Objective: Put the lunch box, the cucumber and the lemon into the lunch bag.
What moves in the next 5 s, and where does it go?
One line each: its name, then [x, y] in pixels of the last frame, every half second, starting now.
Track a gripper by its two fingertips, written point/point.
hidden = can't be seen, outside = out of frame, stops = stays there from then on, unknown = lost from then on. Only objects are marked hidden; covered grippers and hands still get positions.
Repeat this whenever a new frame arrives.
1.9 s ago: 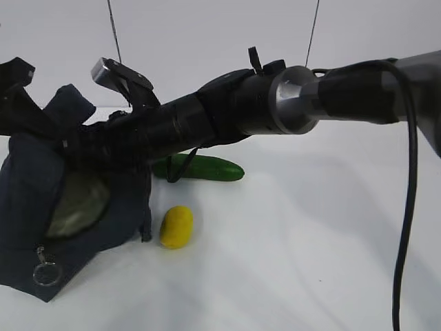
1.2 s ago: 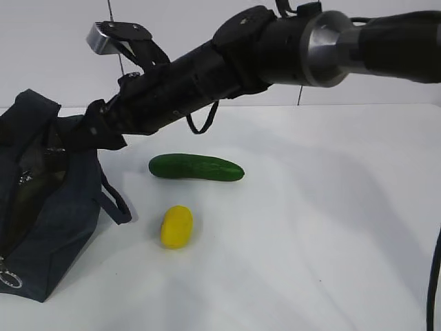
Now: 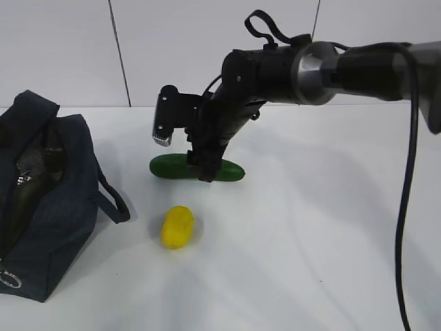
pale green lunch box: [33, 197] [32, 197] [31, 197] [31, 197] [31, 197] [31, 197] [36, 196] [44, 193] [52, 194] [62, 194] [67, 194]
green cucumber: [196, 168] [196, 168] [196, 168] [195, 161] [194, 151] [192, 140] [157, 127] [112, 110] [83, 175] [79, 155] [56, 176]
navy lunch bag: [38, 199] [37, 199] [37, 199] [37, 199] [37, 199] [37, 199] [38, 197] [41, 195] [46, 191] [54, 189] [56, 189]
robot's left gripper: [21, 137]/[21, 137] [21, 138]/[21, 138] [21, 138]/[21, 138] [21, 138]/[21, 138] [21, 138]/[21, 138] [21, 138]/[21, 138] [21, 138]/[21, 138] [29, 128]/[29, 128] [35, 122]/[35, 122] [42, 119]/[42, 119] [44, 119]/[44, 118]
robot's right gripper: [194, 167]/[196, 141] [203, 164]/[207, 139] [197, 175]/[204, 151] [197, 174]/[202, 154] [196, 171]/[200, 156] [191, 142]/[199, 130] [145, 126]/[160, 126] [110, 99]/[128, 111] [78, 166]/[98, 178] [71, 133]/[89, 147] [40, 124]/[75, 143]

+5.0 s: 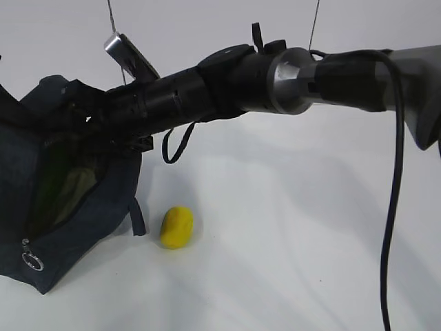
green cucumber: [54, 178] [56, 187] [59, 184] stops
yellow lemon: [176, 227] [176, 227] [176, 227] [176, 227] [176, 227] [176, 227] [176, 227] [177, 225] [178, 222] [179, 219] [167, 176]
robot's right gripper: [39, 127]/[74, 144] [73, 180]/[98, 177] [161, 143]/[178, 124] [207, 132]/[227, 112] [211, 114]/[246, 104] [197, 194]/[231, 192] [151, 194]/[186, 196] [158, 212]/[191, 213] [162, 222]/[193, 223] [167, 224]/[188, 222] [164, 173]/[185, 166]

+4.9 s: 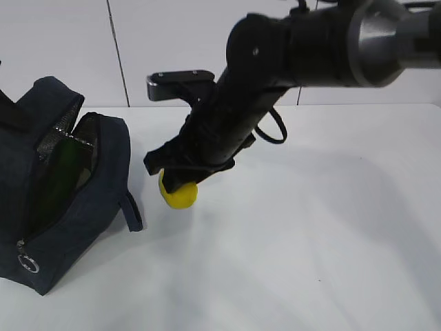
pale green lunch box: [66, 193] [66, 193] [66, 193] [66, 193] [66, 193] [66, 193] [80, 188] [106, 180] [132, 171] [166, 160] [193, 150]
green cucumber: [58, 183] [57, 183] [55, 185] [45, 180] [44, 180] [45, 181] [55, 177] [80, 174] [104, 170] [139, 159] [164, 148]
yellow lemon: [178, 188] [112, 113] [66, 137] [73, 189] [74, 200] [74, 200] [84, 198] [104, 193] [124, 189] [152, 187] [170, 191]
navy lunch bag: [52, 189] [52, 189] [52, 189] [52, 189] [52, 189] [52, 189] [63, 187] [86, 184] [110, 181] [145, 168] [171, 150]
robot's left gripper: [39, 120]/[39, 120] [39, 120]/[39, 120] [39, 119]/[39, 119] [39, 119]/[39, 119] [38, 119]/[38, 119] [38, 120]/[38, 120] [36, 122]/[36, 122] [30, 130]/[30, 130] [78, 134]/[78, 134] [139, 112]/[139, 112] [137, 130]/[137, 130]
robot's right gripper: [168, 184]/[189, 176] [106, 102]/[132, 106] [60, 127]/[86, 131] [69, 136]/[106, 131] [111, 152]/[147, 150] [93, 175]/[121, 182] [105, 180]/[116, 182] [120, 177]/[120, 177] [156, 139]/[156, 139] [203, 103]/[204, 103] [230, 127]/[230, 126]

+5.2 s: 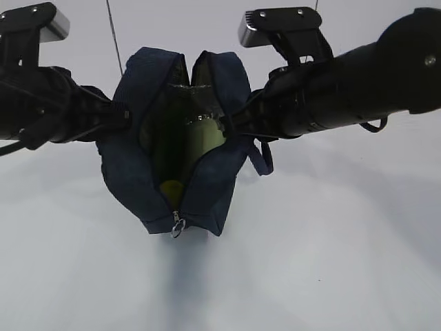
pale green lunch box: [200, 146] [199, 148] [201, 154] [205, 160] [204, 165] [203, 169] hidden hidden hidden hidden hidden
green cucumber: [169, 143] [181, 138] [184, 147] [179, 159] [179, 166] [179, 172] hidden hidden hidden hidden hidden
yellow lemon: [172, 195] hidden hidden [178, 211] [185, 217] [191, 221] hidden hidden hidden hidden hidden
navy lunch bag: [177, 141] [187, 139] [188, 150] [183, 159] [186, 164] [187, 168] [187, 171] [187, 174] stops
robot's left gripper: [135, 118]/[135, 118] [163, 121]/[163, 121] [166, 129]/[166, 129] [150, 141]/[150, 141] [154, 151]/[154, 151] [149, 158]/[166, 163] [141, 142]/[164, 145] [127, 138]/[148, 138] [136, 143]/[155, 139] [167, 152]/[182, 136] [191, 163]/[210, 161]
robot's right gripper: [239, 122]/[240, 122] [224, 132]/[224, 132] [230, 133]/[230, 133] [231, 136]/[232, 135] [231, 136]/[232, 136] [217, 139]/[244, 120] [218, 130]/[248, 110] [234, 156]/[262, 136] [284, 181]/[311, 165] [305, 200]/[335, 185] [305, 207]/[335, 191]

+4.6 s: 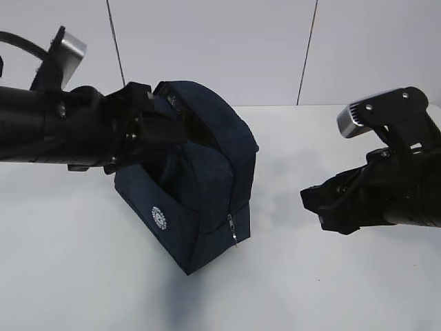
robot's left gripper: [175, 146]/[191, 132] [193, 167]/[215, 168] [167, 187]/[192, 191] [174, 192]/[198, 197] [186, 202]/[210, 211] [191, 197]/[214, 205] [196, 195]/[199, 196] stops
robot's right gripper: [305, 200]/[335, 185] [306, 210]/[335, 194] [299, 221]/[326, 203] [289, 228]/[317, 210] [277, 240]/[304, 219] [277, 247]/[303, 226] [276, 249]/[302, 228] [271, 247]/[297, 226] [238, 257]/[263, 232] [233, 258]/[260, 238] [224, 265]/[249, 245]

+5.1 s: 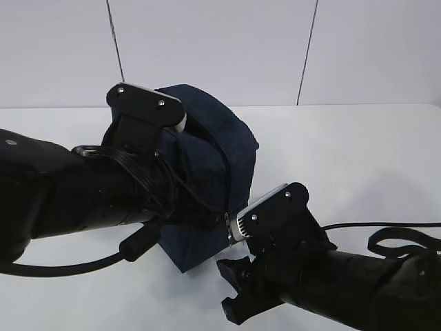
robot's right gripper: [223, 268]/[247, 248] [217, 259]/[241, 240] [217, 258]/[241, 240] [218, 250]/[238, 235] [223, 250]/[243, 237] [225, 248]/[245, 235] [223, 248]/[242, 234] [221, 241]/[234, 232] [227, 241]/[240, 232] stops

